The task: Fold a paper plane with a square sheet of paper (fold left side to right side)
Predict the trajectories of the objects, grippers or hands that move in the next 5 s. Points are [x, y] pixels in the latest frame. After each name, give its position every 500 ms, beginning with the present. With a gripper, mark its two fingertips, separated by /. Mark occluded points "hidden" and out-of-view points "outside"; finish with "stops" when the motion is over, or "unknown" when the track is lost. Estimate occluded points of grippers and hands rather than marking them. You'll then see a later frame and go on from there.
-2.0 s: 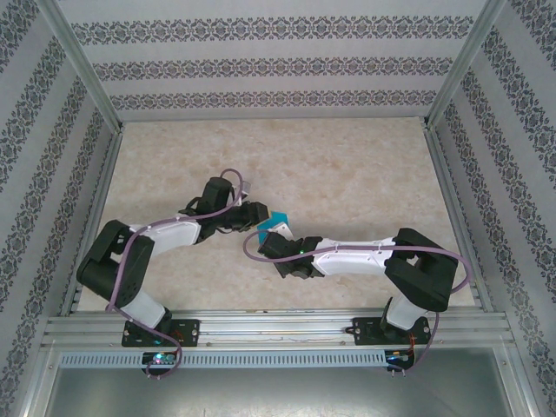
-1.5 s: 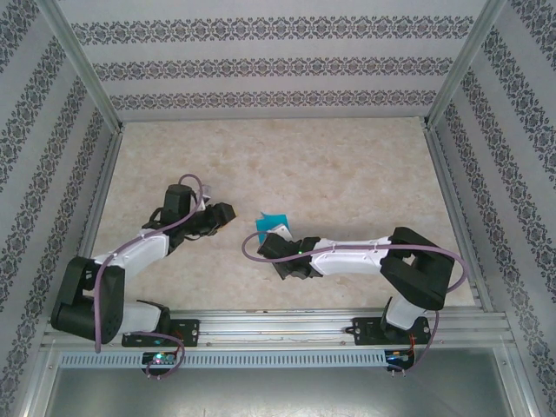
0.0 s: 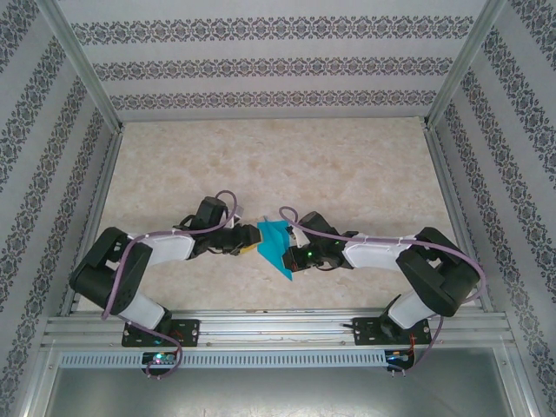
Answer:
robot's left gripper: [255, 245]/[263, 240] [269, 241]/[277, 237] stops
robot's right gripper: [284, 263]/[284, 263] [284, 263]/[285, 263] [284, 264]/[284, 264] [281, 262]/[285, 262] [285, 246]/[292, 247] [281, 248]/[286, 249] [283, 247]/[283, 247] [287, 248]/[288, 248] stops

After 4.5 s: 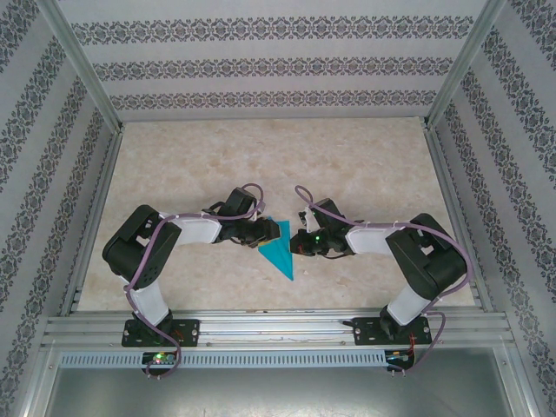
robot's right gripper: [290, 249]/[290, 249] [289, 248]/[289, 248] [289, 249]/[289, 249] [287, 248]/[288, 248] [287, 248]/[287, 248] [287, 248]/[287, 248] [288, 248]/[288, 248] [290, 238]/[291, 238] [283, 265]/[283, 265] [284, 271]/[284, 271] [285, 274]/[285, 274]

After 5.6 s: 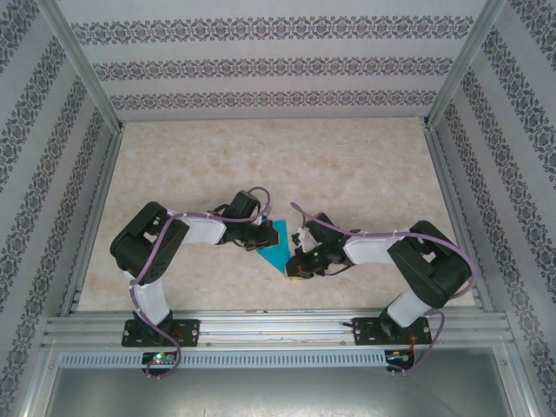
robot's right gripper: [286, 276]/[286, 276] [287, 277]/[287, 277] [291, 283]/[291, 283] [286, 265]/[286, 265] stops

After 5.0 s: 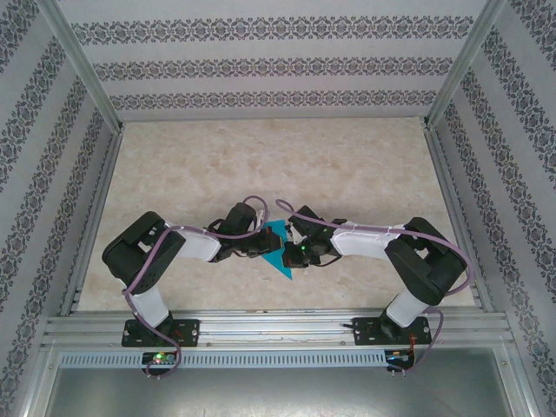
robot's left gripper: [282, 246]/[282, 246] [281, 246]/[281, 245] [279, 242]/[279, 242] [268, 229]/[268, 228] [259, 217]/[259, 217] [257, 215]/[258, 215] [274, 236]/[274, 235] stops
robot's right gripper: [286, 265]/[287, 265] [287, 265]/[287, 265] [287, 265]/[287, 265] [287, 266]/[287, 266] [286, 266]/[287, 266] [286, 266]/[287, 266] [286, 266]/[287, 266] [287, 261]/[287, 261] [276, 252]/[276, 252] [276, 254]/[276, 254] [278, 256]/[278, 256]

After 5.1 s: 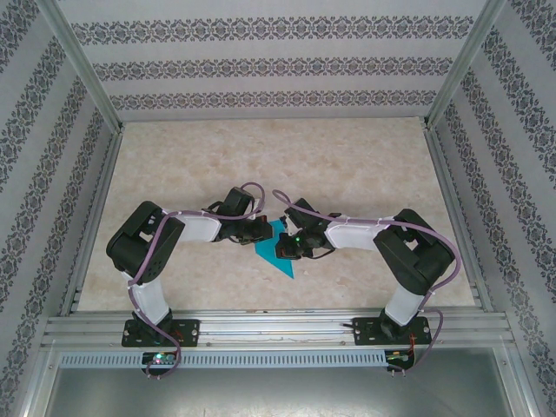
robot's left gripper: [272, 236]/[272, 236] [272, 236]/[272, 236] [272, 236]/[272, 236] [272, 236]/[272, 236] [272, 236]/[272, 236] [272, 236]/[272, 236] [272, 236]/[272, 236] [272, 236]/[272, 236] [272, 236]/[272, 236] [272, 220]/[277, 218] [238, 214]/[246, 213]
robot's right gripper: [278, 256]/[278, 256] [282, 261]/[283, 261] [286, 266]/[287, 266] [289, 270]/[290, 270] [293, 274]/[294, 274] [297, 276]/[298, 276] [290, 273]/[291, 273] [292, 275]/[292, 275] [301, 282]/[302, 282] [300, 249]/[311, 250] [285, 243]/[294, 243]

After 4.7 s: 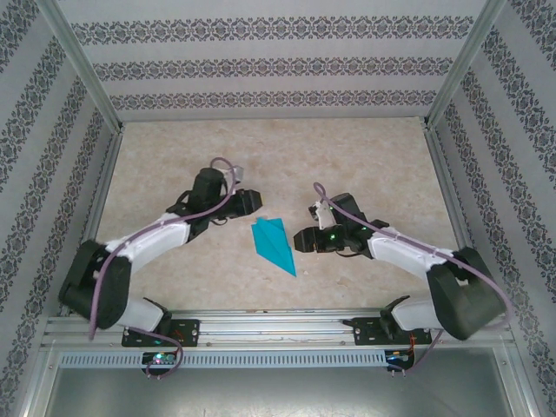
blue folded paper: [274, 244] [274, 244] [276, 238] [287, 206] [287, 191] [277, 196] [270, 199] [272, 196] stops
robot's left gripper: [258, 202]/[264, 201] [234, 218]/[242, 217] [231, 215]/[241, 213] [233, 198]/[244, 198] [253, 184]/[259, 188] [264, 188]/[269, 193] [268, 191]/[271, 194] [269, 191]/[269, 191] stops
robot's right gripper: [293, 244]/[305, 244] [281, 240]/[289, 240] [281, 238]/[282, 238] [292, 207]/[293, 207] [306, 189]/[306, 189] [290, 200]/[291, 200] [284, 202]/[284, 201] [283, 202]/[283, 201] [297, 196]/[301, 191] [286, 215]/[293, 211] [282, 204]/[286, 201]

